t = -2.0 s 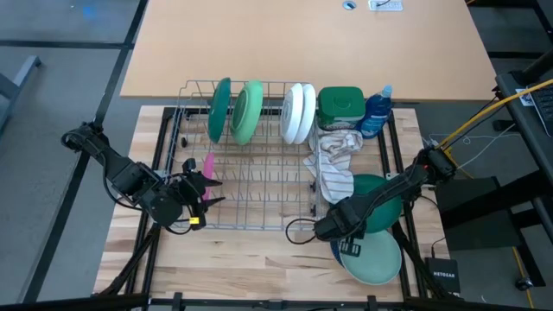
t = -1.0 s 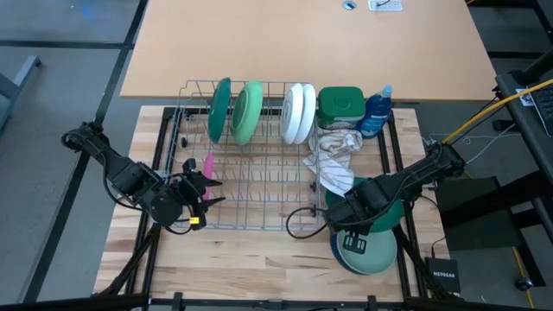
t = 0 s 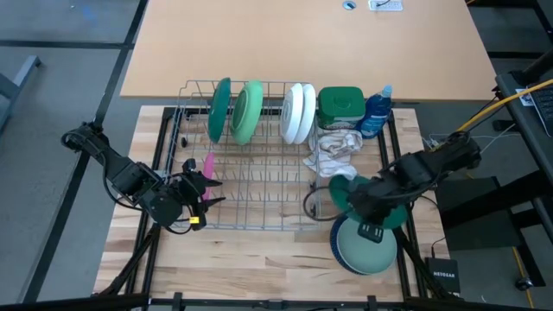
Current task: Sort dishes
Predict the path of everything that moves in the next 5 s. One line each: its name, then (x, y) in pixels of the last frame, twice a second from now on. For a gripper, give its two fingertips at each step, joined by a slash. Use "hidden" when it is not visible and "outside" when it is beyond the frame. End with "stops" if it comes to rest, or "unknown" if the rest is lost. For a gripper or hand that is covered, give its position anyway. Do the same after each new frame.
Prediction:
dark green plate: (369, 203) (359, 183) (349, 163) (342, 156) (320, 136) (315, 111) (269, 124) (264, 121) (267, 124) (287, 114) (289, 115)
striped dish towel: (334, 155) (333, 161) (332, 167) stops
robot's right gripper: (364, 222)/(364, 222) (364, 201)/(364, 201) (356, 190)/(356, 190) (351, 184)/(351, 184) (341, 172)/(341, 172) (330, 154)/(330, 154) (281, 162)/(281, 161) (266, 150)/(266, 149) (275, 155)/(275, 154) (295, 146)/(295, 145) (298, 140)/(298, 139)

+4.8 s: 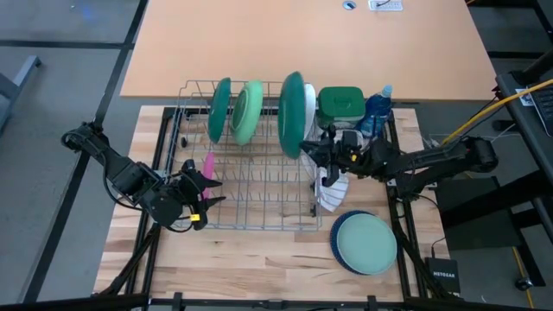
dark green plate: (292, 115) (285, 115) (278, 115) (275, 111) (273, 109) (271, 112) (272, 115) (270, 114) (266, 114) (263, 119) (264, 113)
robot's right gripper: (299, 143)/(299, 143) (292, 136)/(292, 136) (283, 130)/(283, 130) (279, 123)/(279, 123) (278, 121)/(278, 121) (277, 125)/(277, 125) (276, 128)/(276, 128) (270, 127)/(270, 127) (270, 123)/(270, 123) (270, 128)/(270, 128) (271, 119)/(271, 119)

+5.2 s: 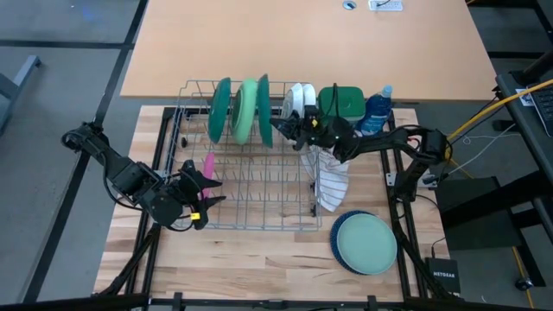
dark green plate: (264, 111) (271, 111) (264, 128) (265, 132) (265, 135) stops
robot's left gripper: (223, 184)/(227, 196) (223, 184)/(227, 196) (223, 184)/(227, 196) (223, 184)/(227, 196) (224, 182)/(228, 193) (224, 180)/(228, 191) (224, 180)/(228, 191) (224, 180)/(228, 191) (224, 180)/(228, 191) (225, 180)/(229, 192) (244, 185)/(248, 197)
robot's right gripper: (270, 119)/(270, 119) (268, 120)/(268, 120) (267, 136)/(267, 135) (270, 124)/(269, 124) (271, 120)/(271, 120) (271, 119)/(271, 119) (272, 117)/(272, 117) (272, 117)/(272, 117) (282, 118)/(282, 118) (280, 173)/(280, 173) (273, 185)/(273, 185)

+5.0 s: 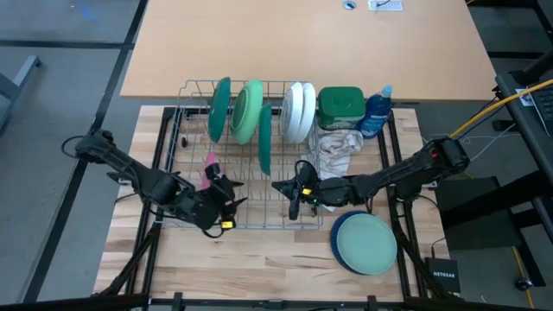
dark green plate: (265, 139) (265, 139) (265, 139) (265, 139) (265, 137) (266, 132) (265, 125) (263, 118) (265, 111) (270, 110) (270, 113)
robot's right gripper: (273, 185)/(273, 185) (270, 190)/(271, 187) (269, 171)/(273, 164) (266, 172)/(271, 165) (258, 164)/(262, 159) (260, 149)/(260, 149) (260, 136)/(260, 135) (259, 137)/(259, 137) (262, 131)/(262, 131) (264, 131)/(266, 130) (264, 139)/(268, 134)

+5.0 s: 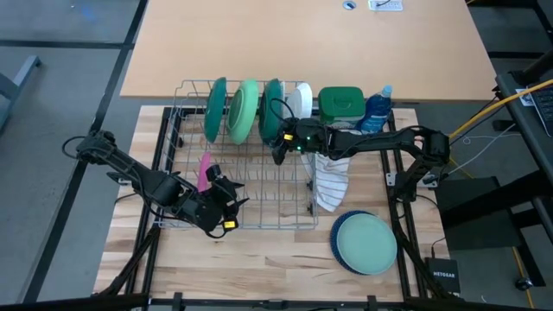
robot's left gripper: (245, 185)/(249, 197) (245, 185)/(249, 197) (245, 185)/(249, 197) (245, 185)/(249, 197) (245, 186)/(249, 197) (253, 190)/(257, 202) (274, 222)/(274, 236) (278, 236)/(278, 249) stops
robot's right gripper: (264, 139)/(268, 134) (272, 146)/(276, 140) (272, 139)/(276, 133) (290, 143)/(294, 137) (314, 175)/(316, 167) (329, 220)/(330, 211) (338, 256)/(341, 247) (341, 282)/(344, 274) (346, 269)/(350, 261) (345, 269)/(349, 261) (348, 266)/(352, 258)

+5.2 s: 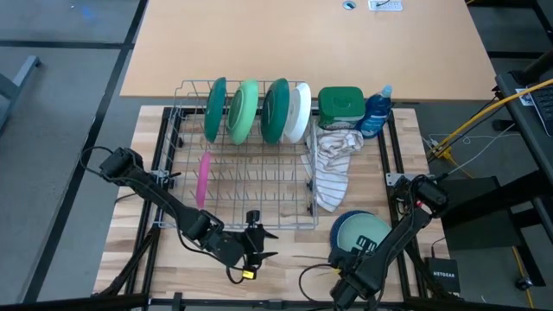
pale mint plate: (367, 244) (367, 244) (368, 245) (366, 246) (362, 247) (360, 244) (360, 242) (358, 241) (348, 229) (322, 203) (270, 188)
robot's left gripper: (278, 238)/(278, 251) (278, 238)/(278, 251) (278, 238)/(278, 251) (278, 238)/(278, 251) (278, 238)/(278, 251) (278, 238)/(278, 251) (279, 238)/(278, 251) (279, 238)/(278, 251) (280, 241)/(279, 254) (266, 248)/(264, 263) (234, 236)/(234, 252)
robot's right gripper: (351, 267)/(355, 259) (353, 267)/(354, 265) (358, 271)/(359, 269) (356, 273)/(356, 272) (349, 278)/(349, 277) (348, 273)/(348, 272) (358, 267)/(358, 267) (351, 271)/(352, 271) (342, 263)/(342, 263) (313, 234)/(313, 234) (269, 208)/(269, 207)

